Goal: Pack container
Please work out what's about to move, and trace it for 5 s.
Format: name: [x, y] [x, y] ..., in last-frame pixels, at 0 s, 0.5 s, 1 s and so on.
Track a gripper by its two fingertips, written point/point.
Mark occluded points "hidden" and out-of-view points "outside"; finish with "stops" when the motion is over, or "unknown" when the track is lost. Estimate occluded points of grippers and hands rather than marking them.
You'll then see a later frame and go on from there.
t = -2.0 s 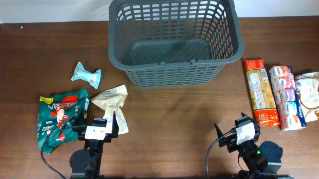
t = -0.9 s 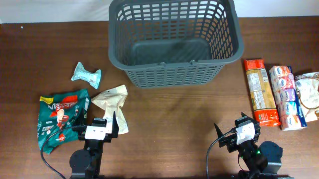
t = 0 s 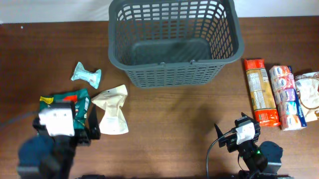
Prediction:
green Nescafe coffee bag: [62, 119] [62, 119] [62, 119] [62, 119] [62, 119] [62, 119] [61, 118] [54, 79] [128, 37] [174, 16] [172, 32]
robot's left gripper: [58, 106]/[94, 106] [56, 104]/[93, 106] [44, 114]/[75, 110] [60, 110]/[87, 108] [60, 120]/[85, 116] [60, 124]/[84, 121] [68, 124]/[68, 124] [54, 85]/[54, 85] [78, 12]/[78, 12] [159, 7]/[159, 7] [165, 39]/[165, 39]

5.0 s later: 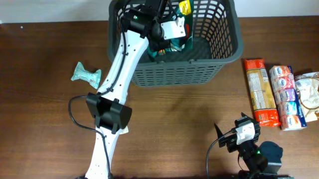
green Nescafe coffee bag: [172, 32] [173, 51] stops
beige paper pouch: [112, 109] [112, 109] [112, 109] [112, 109] [113, 109] [114, 109] [90, 93] [122, 65] [170, 33] [190, 33] [190, 46]
robot's left gripper: [165, 39]/[165, 39] [164, 37]/[169, 50] [85, 14]/[107, 32] [75, 88]/[102, 94] [100, 110]/[117, 109] [111, 107]/[118, 106] [98, 103]/[100, 102] [66, 5]/[70, 6] [165, 16]/[167, 18] [182, 35]/[184, 37] [166, 10]/[181, 29]

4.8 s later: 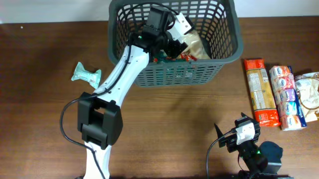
small light teal packet: [86, 76] [86, 76] [86, 76] [86, 76] [87, 77] [76, 39] [84, 17] [126, 32] [159, 44] [156, 41] [153, 38]
robot's left gripper: [174, 29]/[186, 45] [102, 6]/[131, 20] [56, 65]/[75, 56] [82, 83]/[92, 70] [85, 84]/[92, 74] [83, 59]/[84, 58] [122, 11]/[124, 12] [166, 29]/[167, 30] [156, 30]/[162, 42] outside/[141, 2] [48, 26]/[73, 28]

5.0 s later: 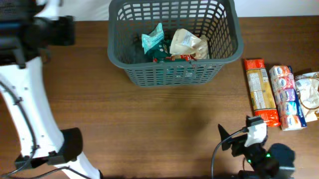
small light teal packet: [153, 38] [153, 38] [153, 38] [153, 38] [153, 38] [153, 38] [153, 38] [153, 38] [153, 38] [149, 39] [146, 40]
orange spaghetti pack: [261, 92] [261, 92] [261, 92] [261, 92] [261, 92] [261, 92] [275, 69] [262, 17] [174, 8] [168, 31] [162, 50]
robot's left gripper: [48, 26]/[73, 28] [19, 43]/[51, 37] stops
robot's right gripper: [220, 125]/[245, 117] [258, 94]/[299, 82] [267, 66]/[299, 69] [263, 73]/[288, 75] [245, 82]/[266, 81] [255, 82]/[260, 82] [281, 53]/[282, 54] outside [170, 9]/[170, 8] [163, 35]/[164, 29] [186, 7]/outside

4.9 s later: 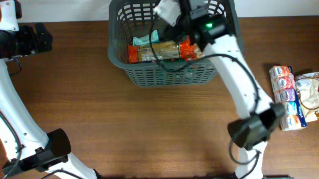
multicolour tissue multipack: [288, 97] [288, 97] [288, 97] [288, 97] [288, 97] [302, 44] [220, 14] [170, 22] [159, 48] [159, 51] [159, 51]
robot's right gripper: [169, 25]/[183, 5] outside [293, 67]/outside [277, 91]/[299, 91] [283, 96]/[286, 96] outside [196, 7]/[199, 3] [170, 27]/[171, 24] [169, 34]/[176, 22] outside [308, 72]/outside

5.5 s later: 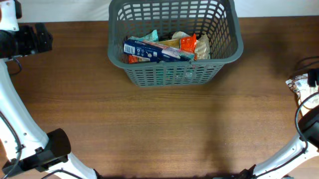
white and brown snack pouch: [308, 95] [308, 95] [306, 76] [295, 43] [252, 39] [208, 34] [191, 35] stops
robot's right gripper: [309, 83]/outside [302, 97]/outside [308, 98]/[309, 98] [305, 14]/[306, 14] outside [198, 30]/[198, 30] [190, 36]/[204, 20] outside outside outside [268, 68]/[306, 66]

